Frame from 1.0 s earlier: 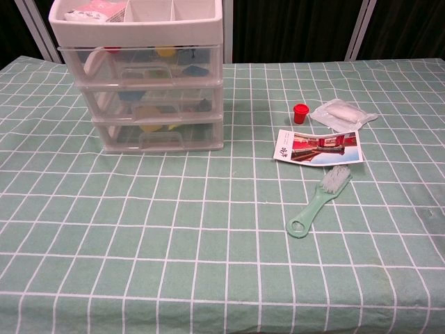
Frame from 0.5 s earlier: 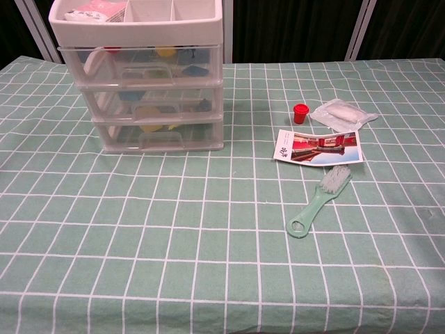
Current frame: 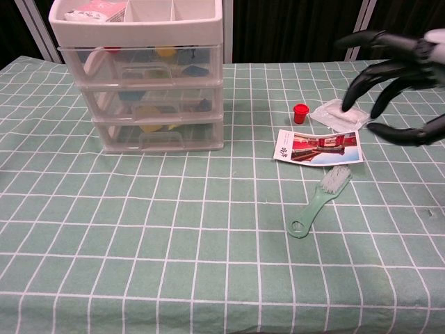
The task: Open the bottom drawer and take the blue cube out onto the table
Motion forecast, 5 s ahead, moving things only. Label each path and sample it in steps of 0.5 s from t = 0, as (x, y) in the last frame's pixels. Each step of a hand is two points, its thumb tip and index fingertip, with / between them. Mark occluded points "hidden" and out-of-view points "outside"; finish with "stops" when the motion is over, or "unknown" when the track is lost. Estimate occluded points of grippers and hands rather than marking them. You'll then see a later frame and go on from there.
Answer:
light blue cube: (132, 94) (132, 94) (132, 94) (132, 94) (129, 93) (127, 97) (127, 97) (127, 97) (126, 97) (125, 98) (119, 108)
clear plastic drawer: (155, 93) (155, 93) (155, 93) (155, 93) (152, 92) (151, 97) (151, 97) (151, 97) (151, 97) (150, 99) (148, 113)
green and white stick: (157, 74) (157, 74) (157, 74) (157, 74) (154, 73) (154, 79) (154, 79) (154, 79) (154, 78) (153, 81) (152, 94)
silver bead chain: hidden hidden hidden hidden hidden (184, 88) (184, 88) (184, 88) (184, 88) hidden (181, 102)
five-fingered robot hand: (369, 127)/(336, 45) (240, 181)/(192, 118) (185, 173)/(159, 117) (162, 164)/(138, 112) (159, 161)/(131, 112) (165, 170)/(132, 122) (184, 171)/(134, 121) (214, 148)/(151, 96) (220, 135)/(161, 87) (215, 136)/(157, 96) (221, 141)/(158, 120)

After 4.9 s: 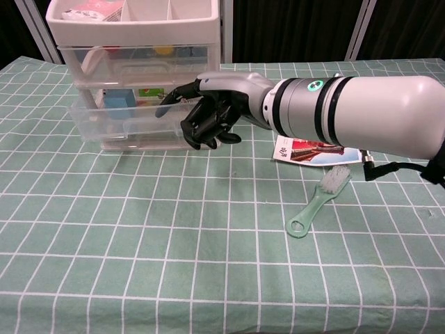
light blue cube: (120, 104) (115, 125) (113, 141) (113, 143) (113, 143) (113, 143) (114, 143) (118, 128) (146, 87) (238, 170) (245, 219)
clear plastic drawer: (149, 109) (147, 129) (146, 144) stops
white drawer cabinet: (143, 70) (141, 75) (139, 78) stops
white die: (106, 93) (99, 113) (96, 127) stops
green and white stick: (152, 91) (150, 106) (148, 114) (148, 118) (148, 118) (148, 118) hidden hidden (148, 118) stops
silver bead chain: (181, 99) (181, 113) (180, 122) stops
five-fingered robot hand: (218, 136)/(157, 115) (234, 161)/(161, 140) (248, 177)/(164, 144) (215, 138)/(148, 86) (157, 137)/(96, 108) (143, 146)/(88, 131) (137, 150)/(91, 139) (134, 134)/(101, 127) (163, 98)/(127, 83) (253, 180)/(220, 169) (266, 219)/(207, 195)

